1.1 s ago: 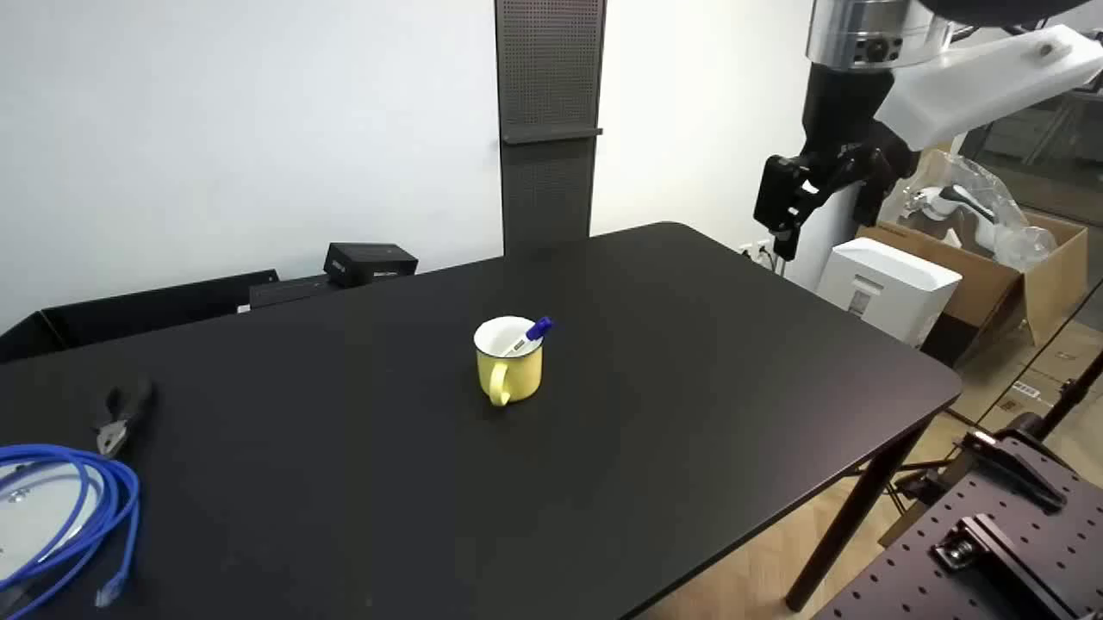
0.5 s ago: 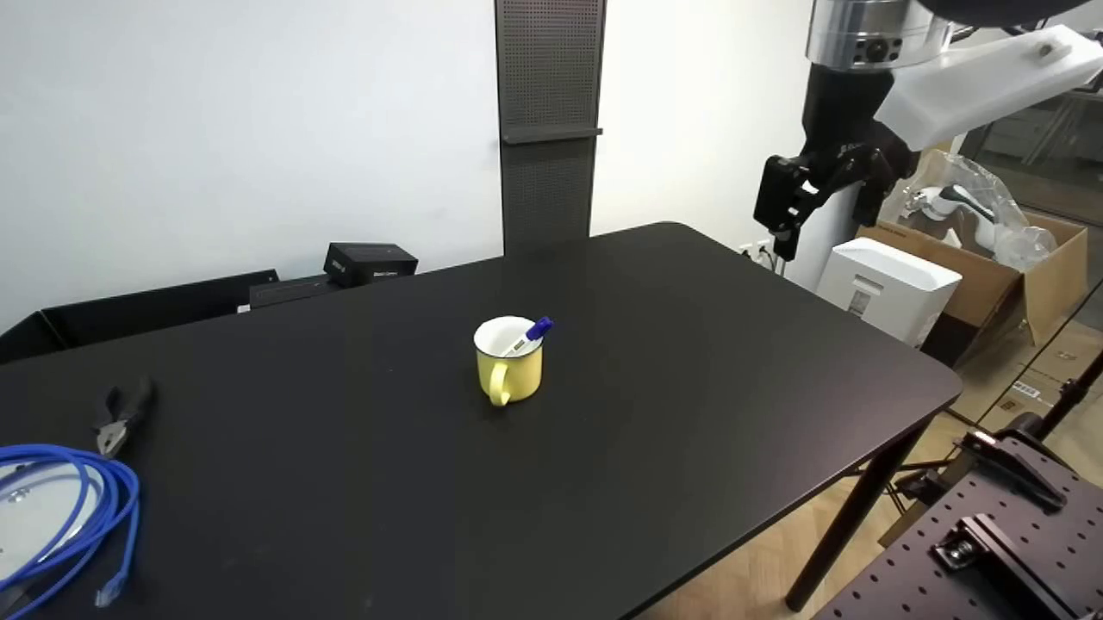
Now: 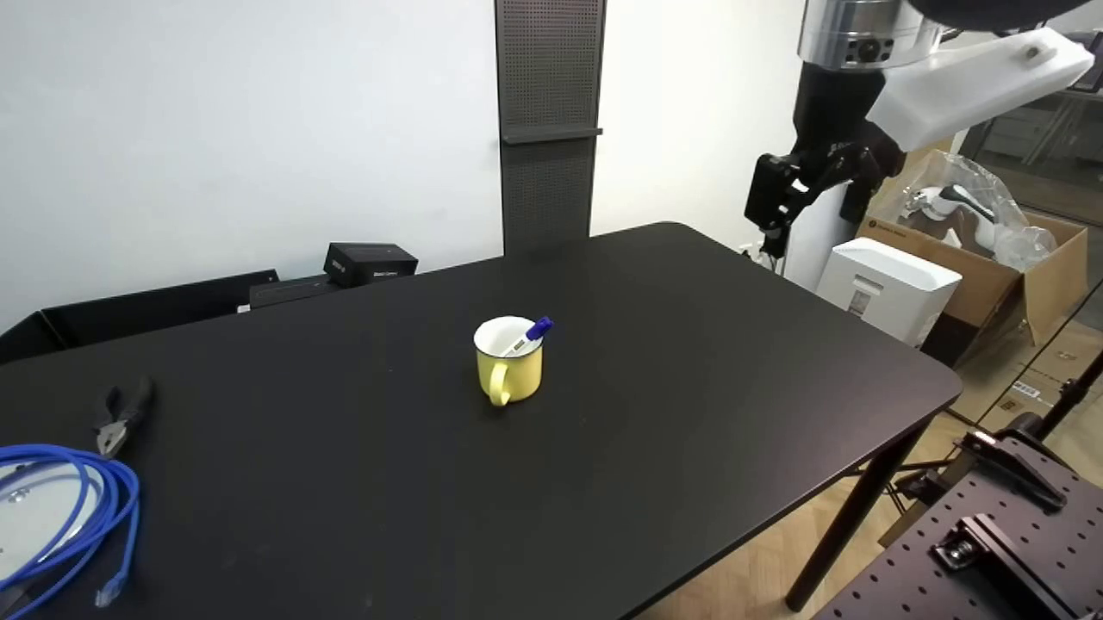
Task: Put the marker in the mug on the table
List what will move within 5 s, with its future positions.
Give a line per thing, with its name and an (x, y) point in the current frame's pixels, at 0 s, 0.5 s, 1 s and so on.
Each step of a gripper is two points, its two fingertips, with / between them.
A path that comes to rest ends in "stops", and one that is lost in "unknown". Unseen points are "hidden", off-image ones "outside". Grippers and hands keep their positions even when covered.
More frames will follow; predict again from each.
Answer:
gripper: (848, 218)/(776, 249) (713, 219)/(663, 255) (603, 245)/(572, 279) (596, 244)/(566, 277) (605, 253)/(571, 285) (580, 287)/(548, 323) (555, 302)/(525, 336) (533, 319)/(520, 335) (527, 329)/(527, 329) (539, 321)/(528, 331) (552, 303)/(524, 328)

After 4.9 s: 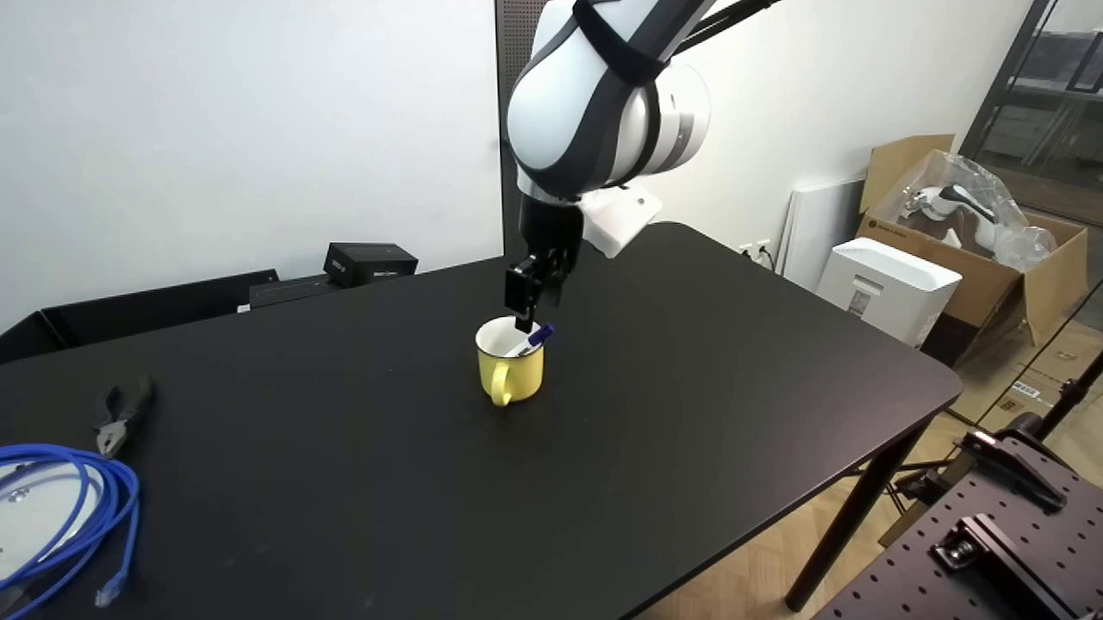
white marker with blue cap: (522, 351) (522, 351) (522, 351) (521, 351) (520, 349) (516, 319) (522, 257) (553, 224) (570, 263) (574, 315) (579, 356)
gripper: (550, 305)/(525, 329) (563, 300)/(531, 330) (564, 311)/(537, 338) (557, 326)/(546, 338) (555, 330)/(548, 337) (549, 303)/(542, 311) (560, 224)/(552, 231) (600, 202)/(591, 208) (610, 249)/(602, 255) (607, 291)/(598, 298) (609, 301)/(588, 317)

